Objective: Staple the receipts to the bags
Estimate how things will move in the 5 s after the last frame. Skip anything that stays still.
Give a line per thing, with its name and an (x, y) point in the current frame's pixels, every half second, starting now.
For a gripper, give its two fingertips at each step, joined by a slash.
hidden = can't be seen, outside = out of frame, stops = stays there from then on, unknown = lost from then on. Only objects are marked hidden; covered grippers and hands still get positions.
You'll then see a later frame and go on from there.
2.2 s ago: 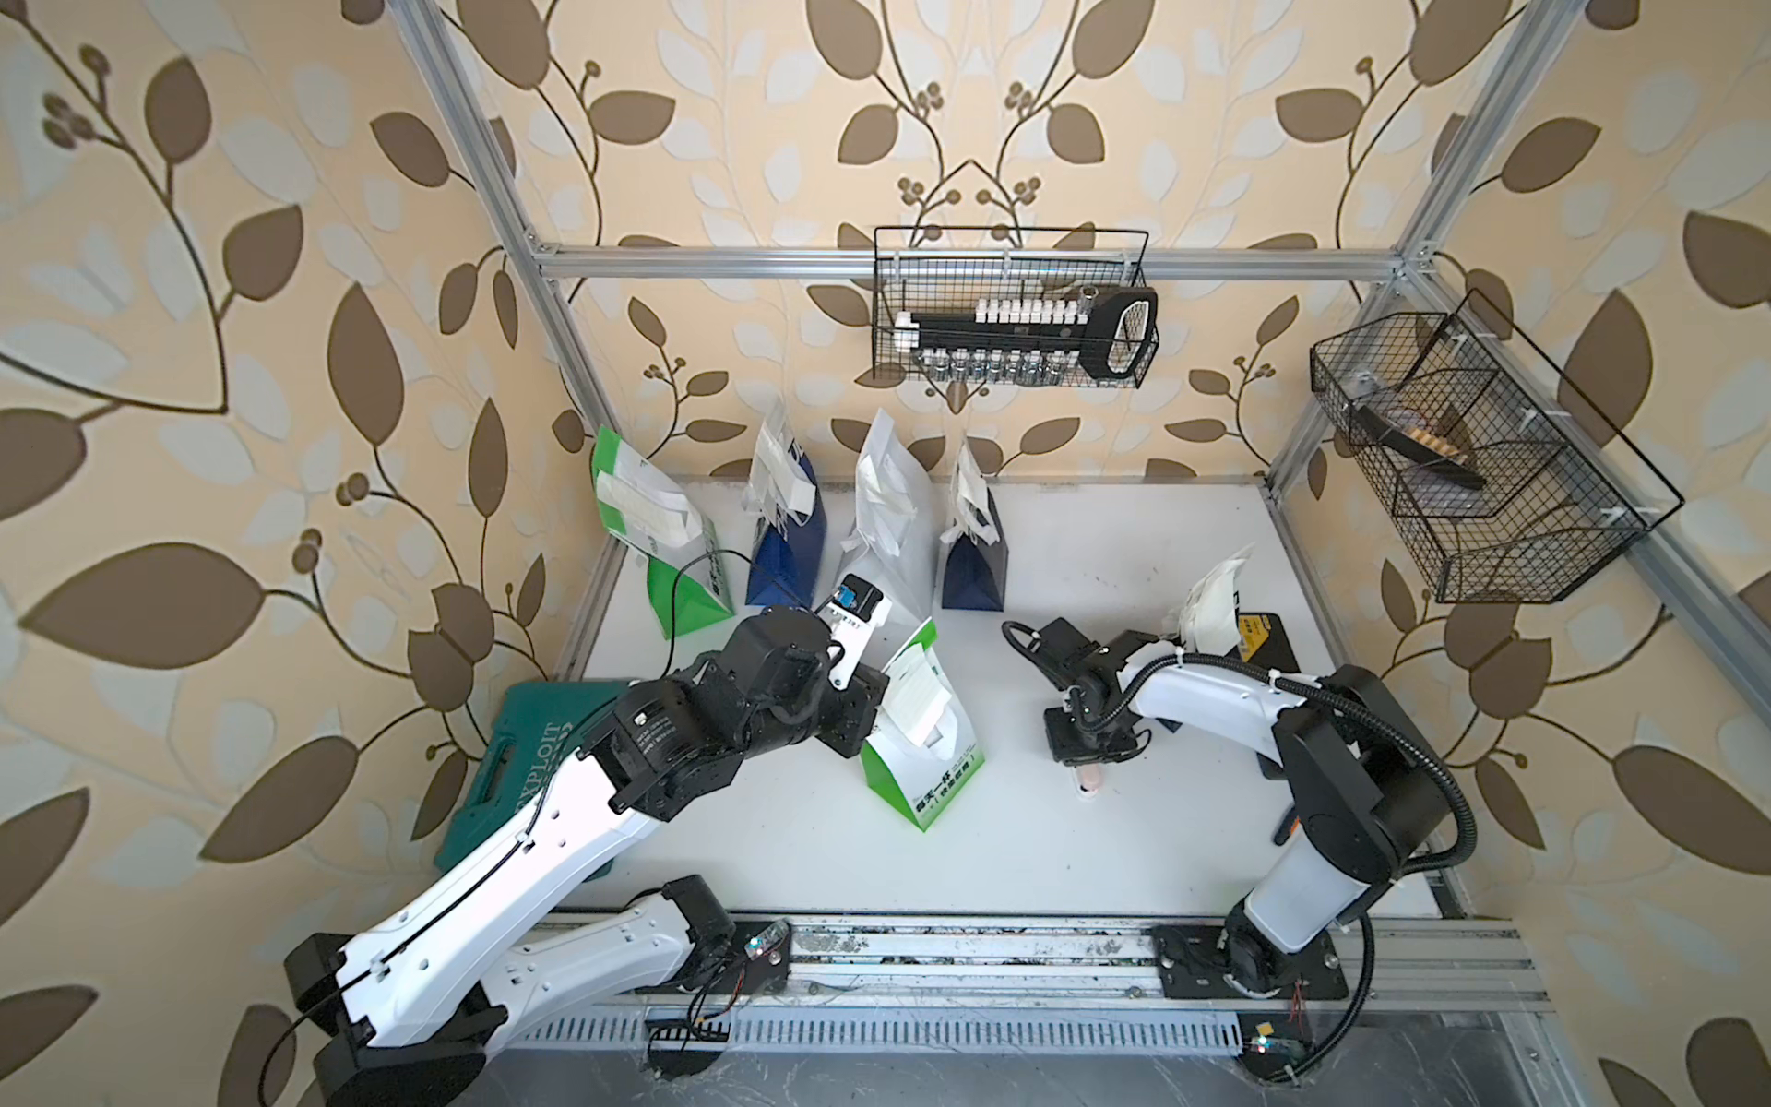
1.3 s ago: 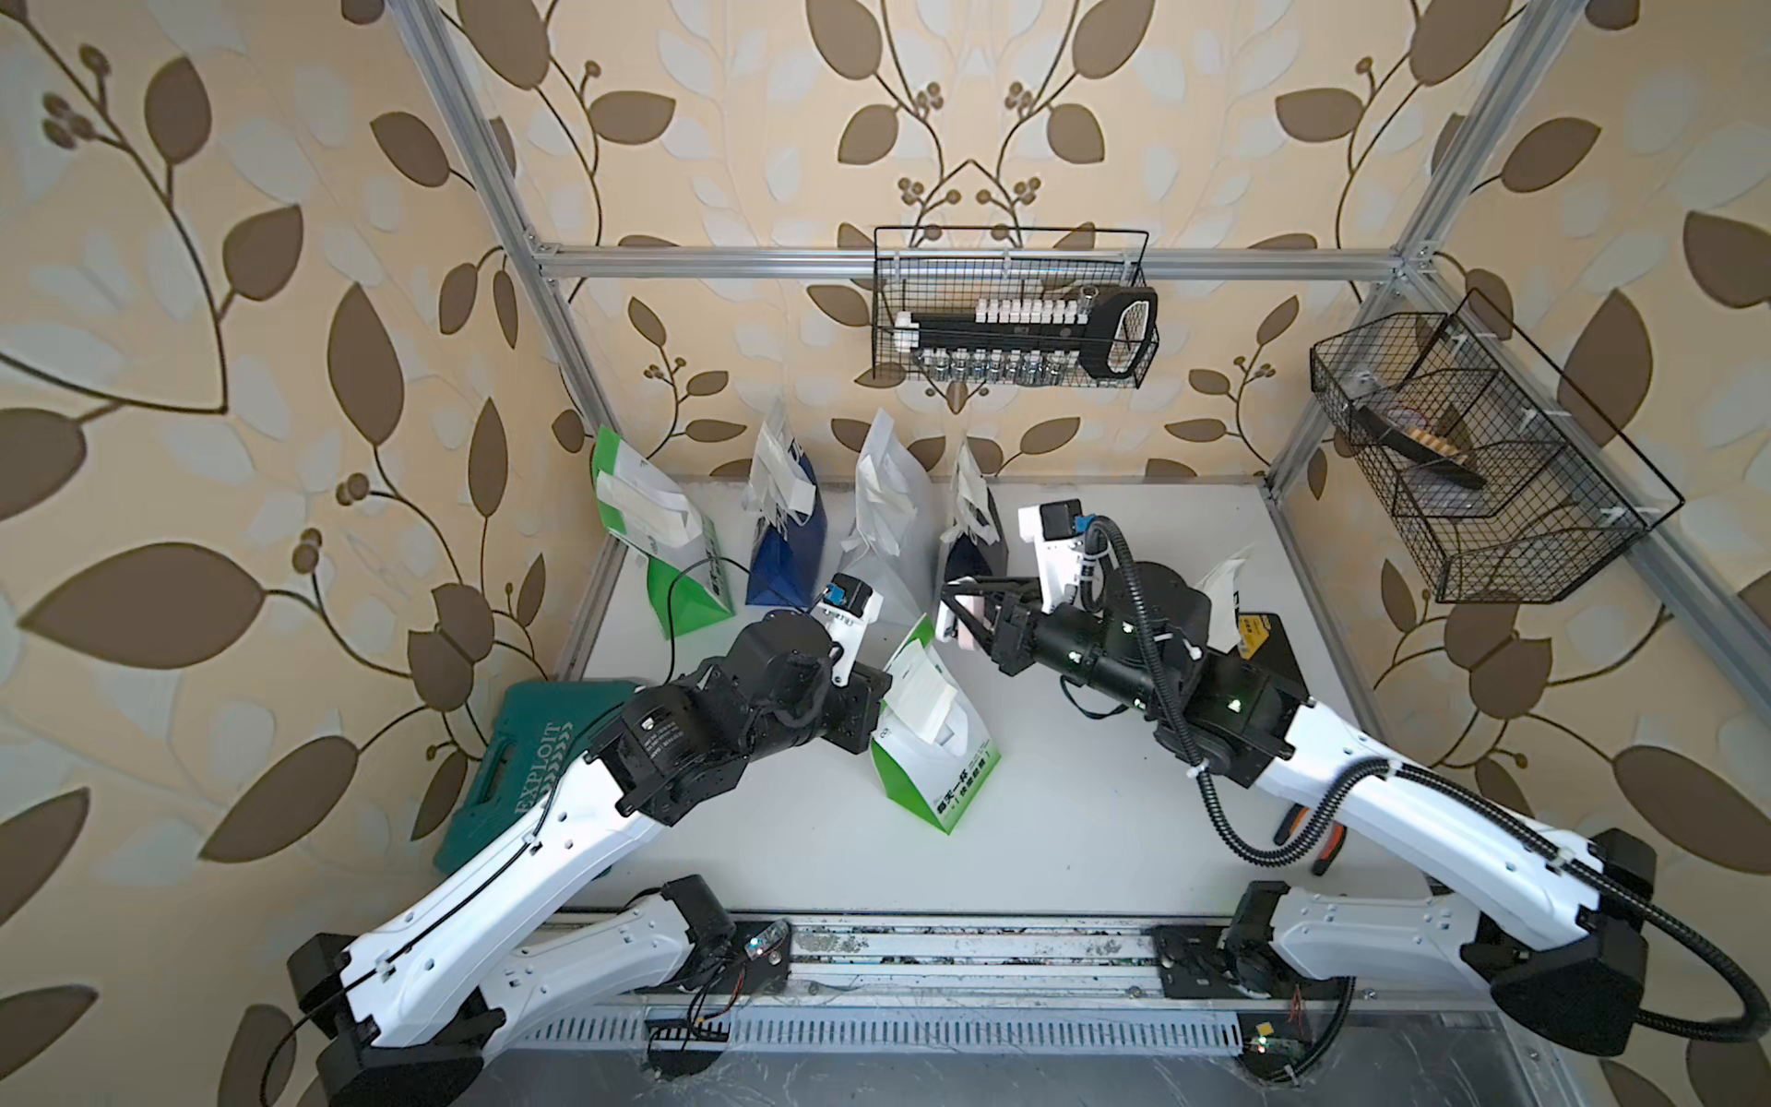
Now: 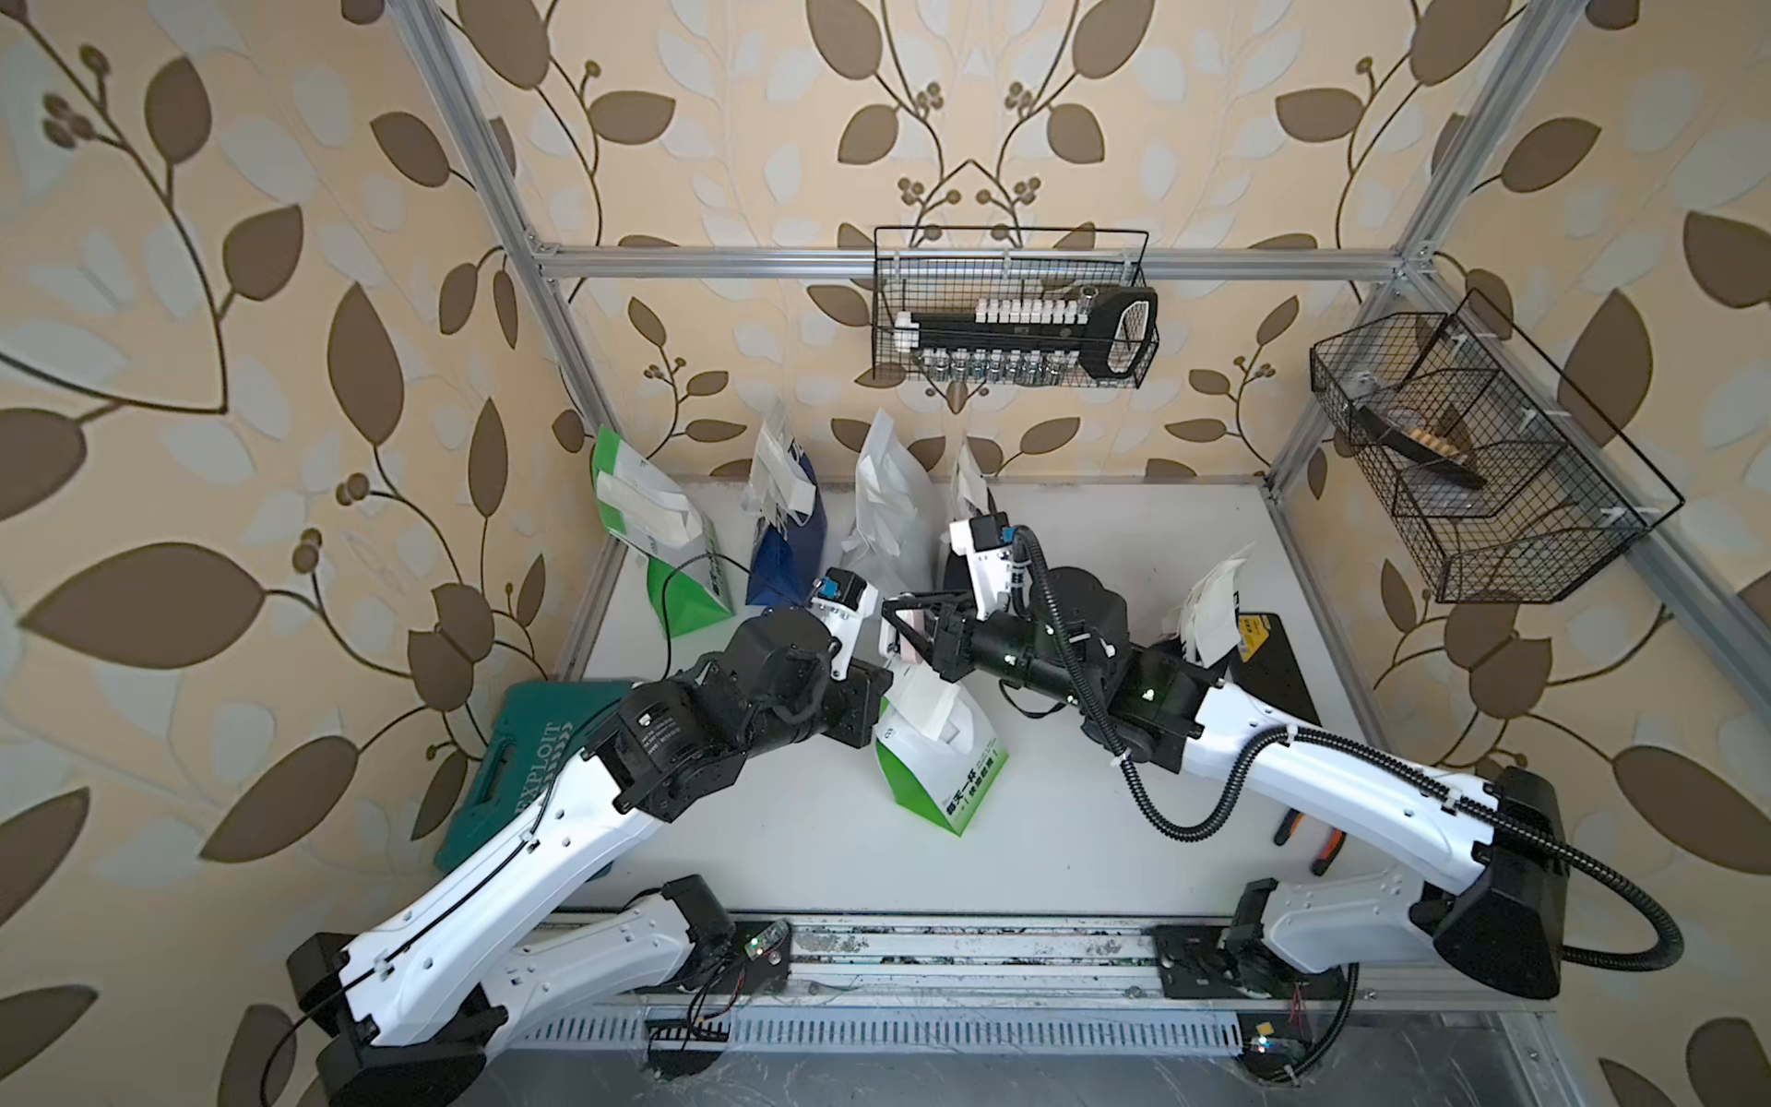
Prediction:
green and white bag with receipt: (938, 736) (937, 736) (933, 733) (931, 732) (954, 780) (970, 806) (974, 801) (978, 794) (980, 774) (968, 738) (962, 736)
small pink stapler: (910, 631) (909, 636) (908, 639) (915, 650) (941, 698) (958, 723) (959, 712) (960, 699) (953, 680) (933, 661) (923, 646)
robot's left gripper: (886, 677)/(888, 677) (885, 676)/(886, 677) (882, 674)/(884, 675) (891, 675)/(893, 676) (922, 715)/(923, 717) (931, 741)/(932, 743) (934, 727)/(935, 729) (933, 721)/(934, 723) (933, 710)/(934, 713) (911, 666)/(912, 667) (908, 662)/(910, 663)
robot's right gripper: (886, 607)/(899, 603) (878, 619)/(891, 614) (884, 629)/(898, 622) (900, 651)/(934, 626) (978, 663)/(1006, 615) (970, 741)/(967, 672) (961, 762)/(950, 692) (947, 733)/(945, 719) (948, 699)/(950, 634) (949, 642)/(985, 593) (909, 663)/(946, 623)

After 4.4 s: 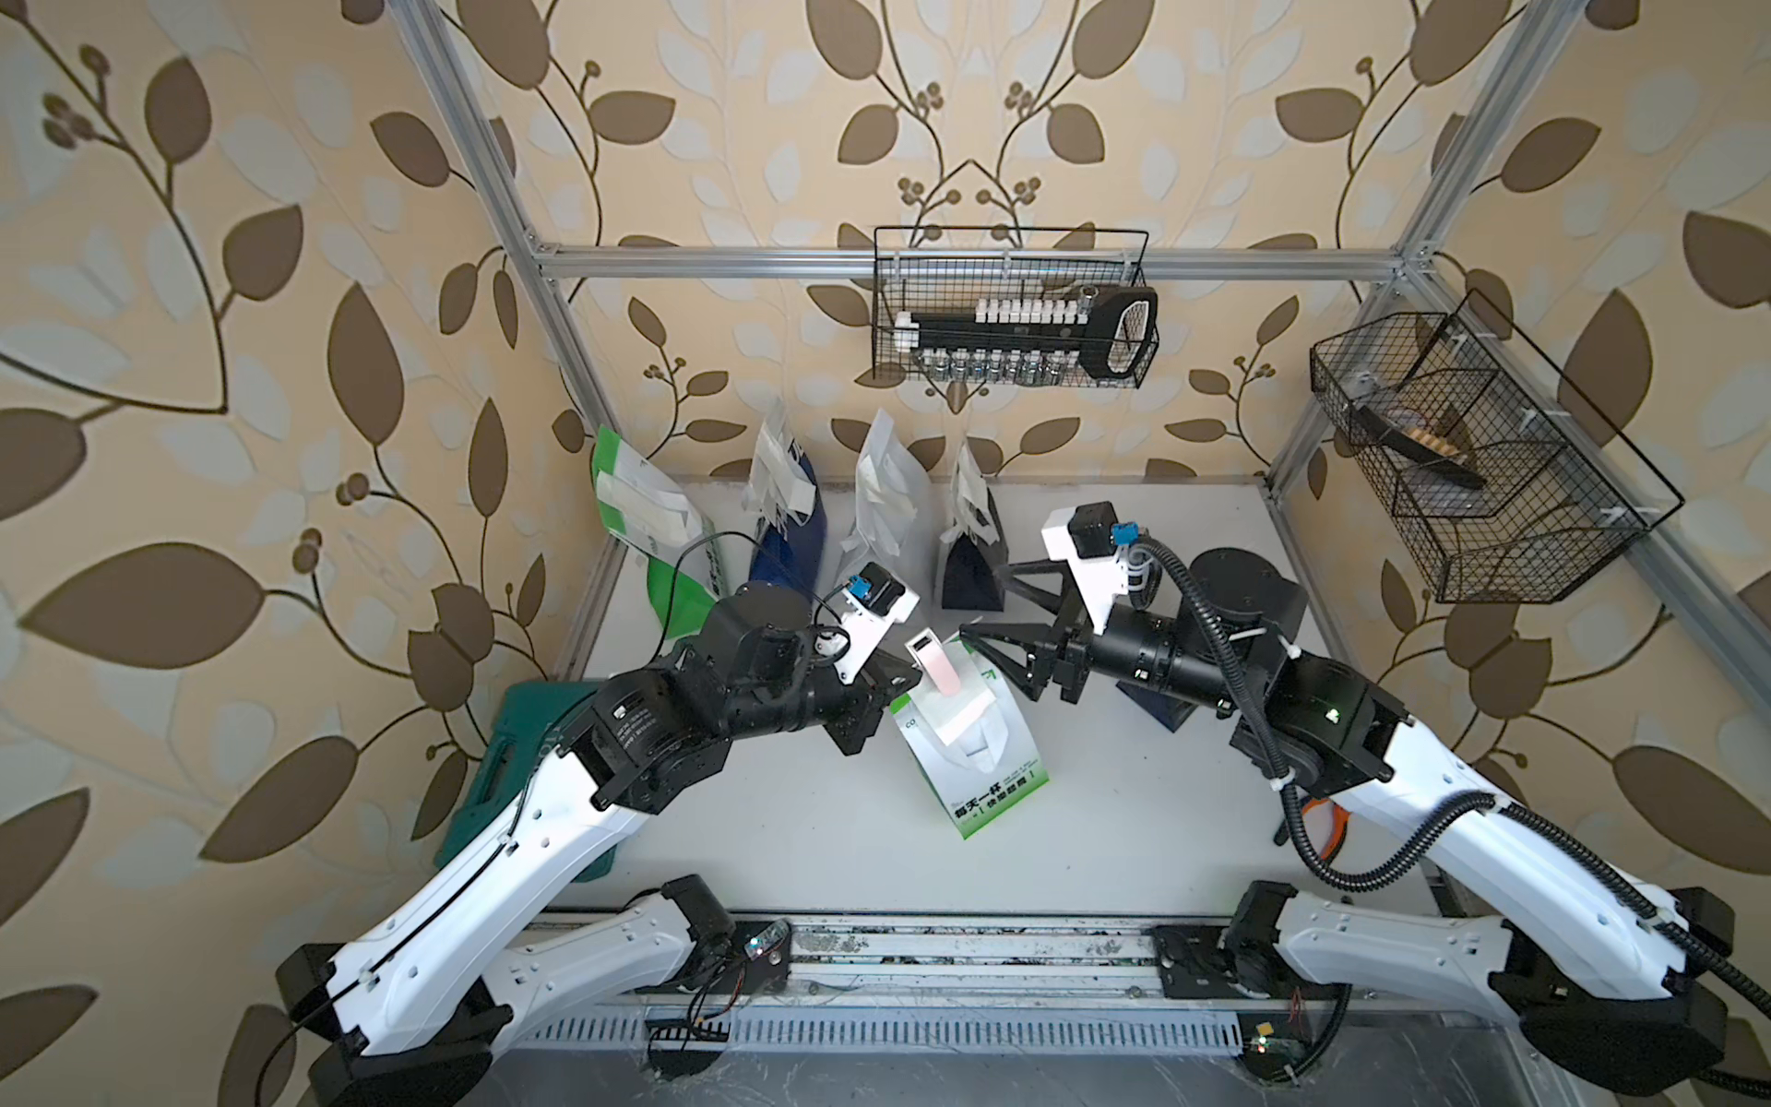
green and white bag with receipt: (969, 739) (963, 736) (958, 734) (949, 711) (940, 707) (916, 689) (917, 690) (934, 688) (997, 654) (1044, 623) (1065, 598)
small pink stapler: (935, 664) (925, 649) (915, 634) (931, 597) (1005, 540) hidden (1074, 782) stops
robot's left gripper: (916, 674)/(917, 676) (908, 661)/(910, 663) (905, 665)/(906, 666) (899, 652)/(901, 653) (886, 653)/(887, 653) (867, 645)/(869, 646) (866, 646)/(868, 647) (875, 648)/(877, 648) (958, 592)/(960, 593) (1049, 539)/(1052, 539) (1053, 491)/(1069, 494)
robot's right gripper: (963, 629)/(995, 576) (912, 663)/(951, 620) (911, 653)/(923, 640) (910, 623)/(923, 613) (1019, 567)/(1034, 563) (1062, 765)/(1076, 763) (1068, 782)/(1082, 781) (1053, 768)/(1093, 765) (1120, 679)/(1164, 679) (1194, 692)/(1243, 694) (1222, 700)/(1276, 702)

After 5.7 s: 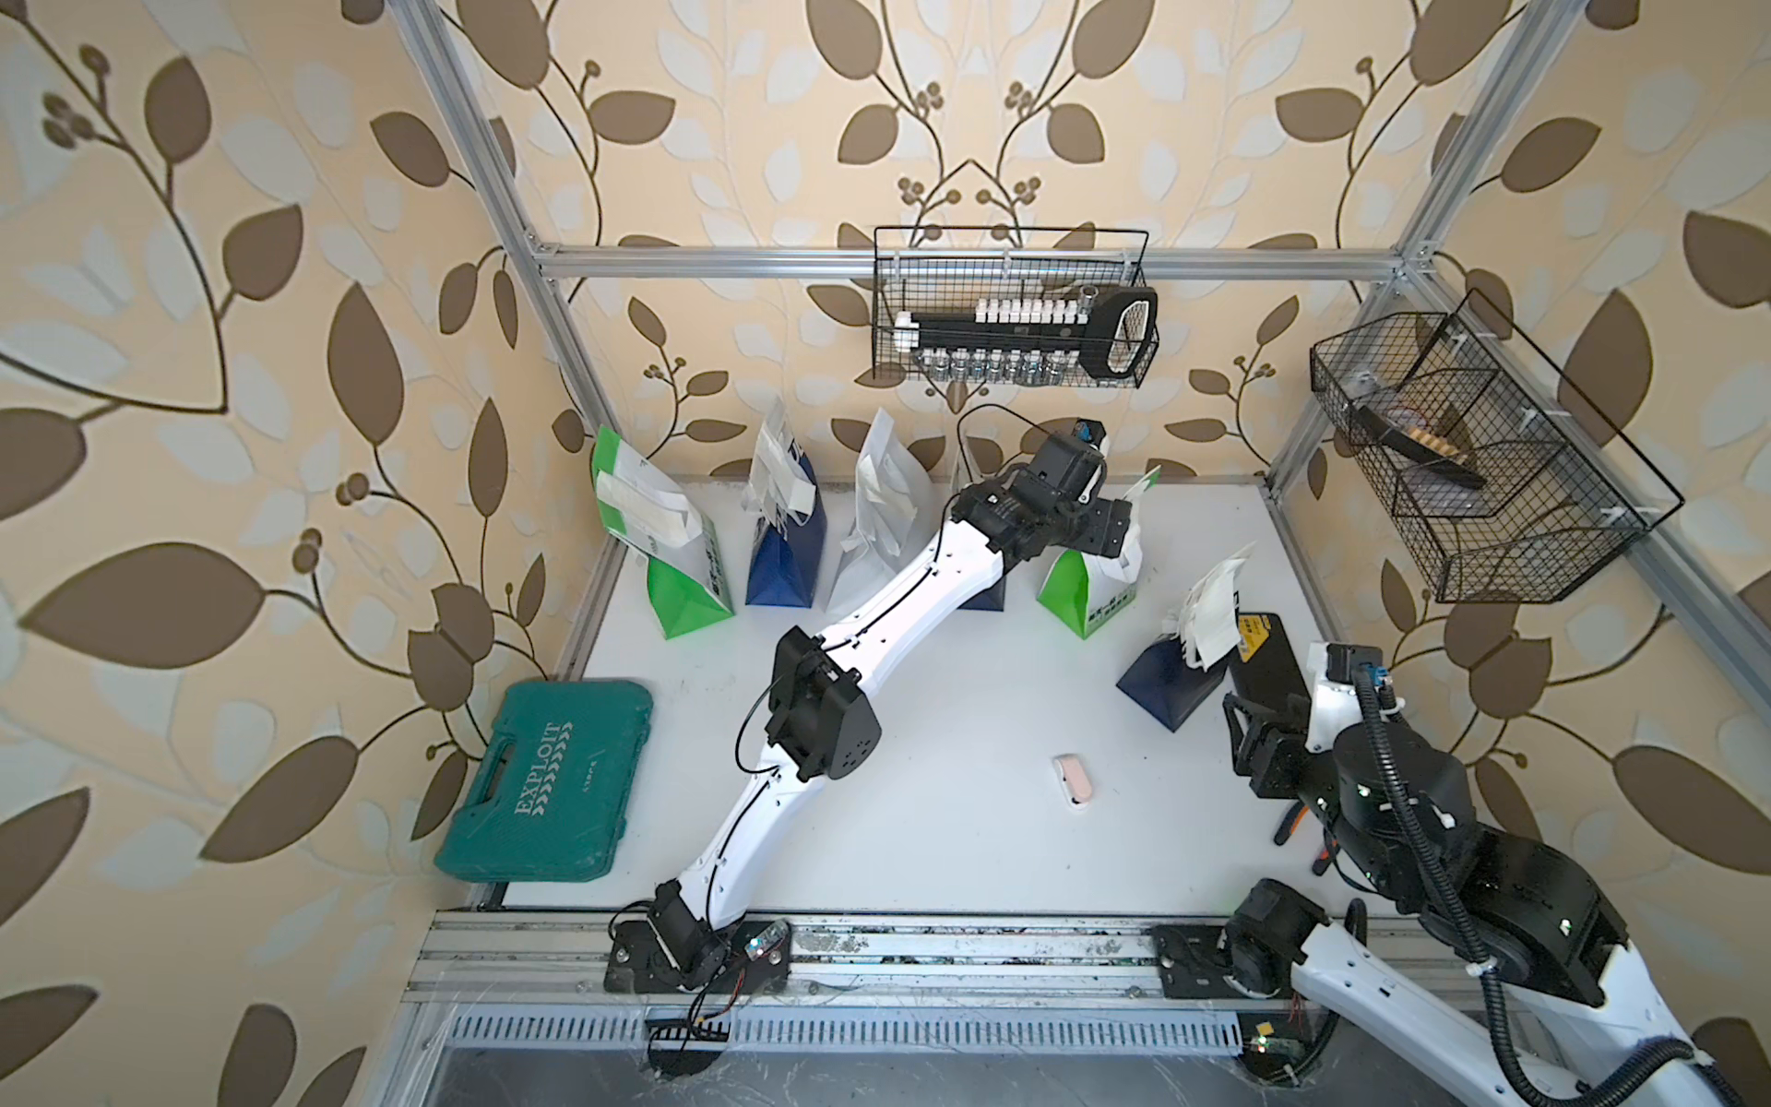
navy bag with white receipt: (1184, 653) (1184, 653) (1184, 653) (1184, 653) (1188, 653) (1072, 638) (981, 637) (961, 652) (941, 667) stops
robot's left gripper: (1066, 508)/(1124, 522) (1068, 489)/(1139, 507) (1143, 545)/(1208, 582) (1170, 580)/(1214, 607) (1183, 598)/(1185, 599) (1081, 584)/(1084, 586) (928, 614)/(930, 616) (887, 602)/(957, 635) (670, 614)/(749, 592) (674, 660)/(744, 644) (692, 646)/(759, 635)
robot's right gripper: (1225, 700)/(1284, 703) (1222, 700)/(1286, 704) (1227, 701)/(1291, 706) (1230, 705)/(1294, 711) (1230, 706)/(1295, 713) (1219, 704)/(1282, 710) (1156, 671)/(1220, 675) (1148, 648)/(1230, 657) (1192, 599)/(1267, 631) stops

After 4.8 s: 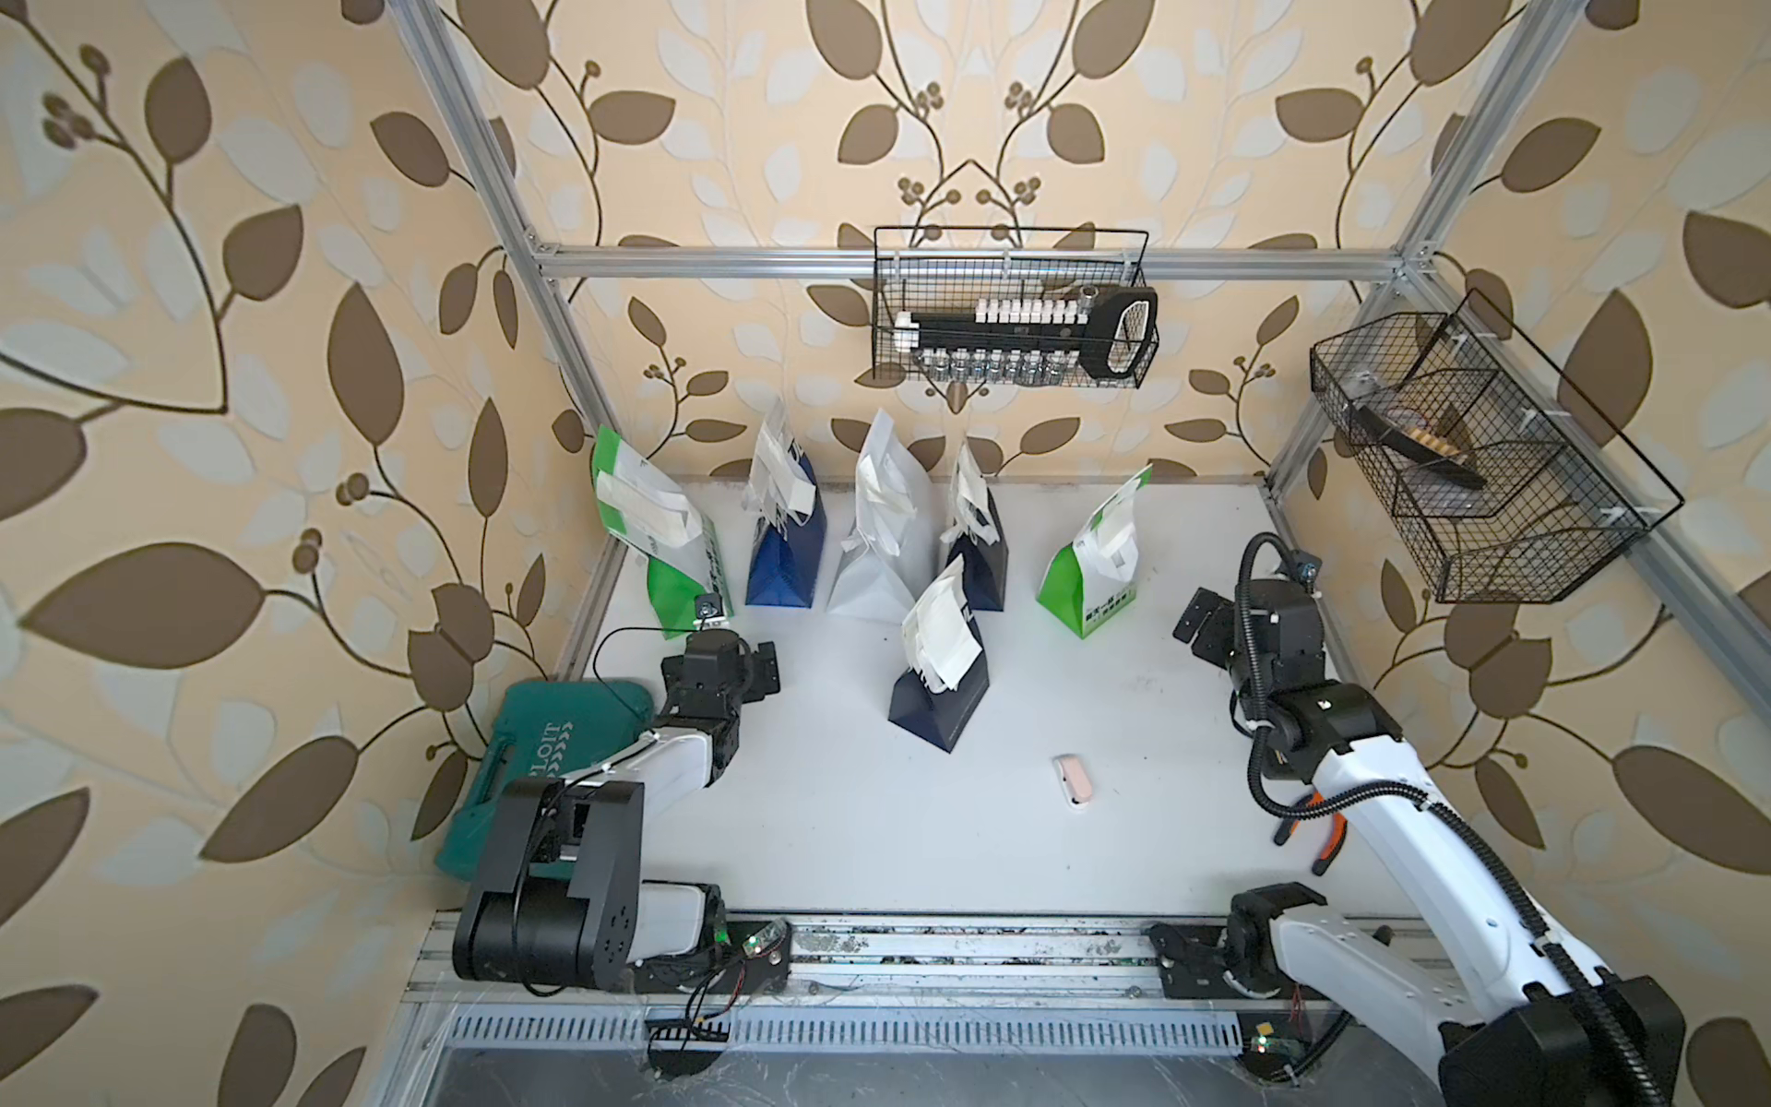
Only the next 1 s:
robot's right gripper: (1197, 601)/(1271, 634) (1187, 611)/(1263, 637) (1164, 640)/(1236, 649)

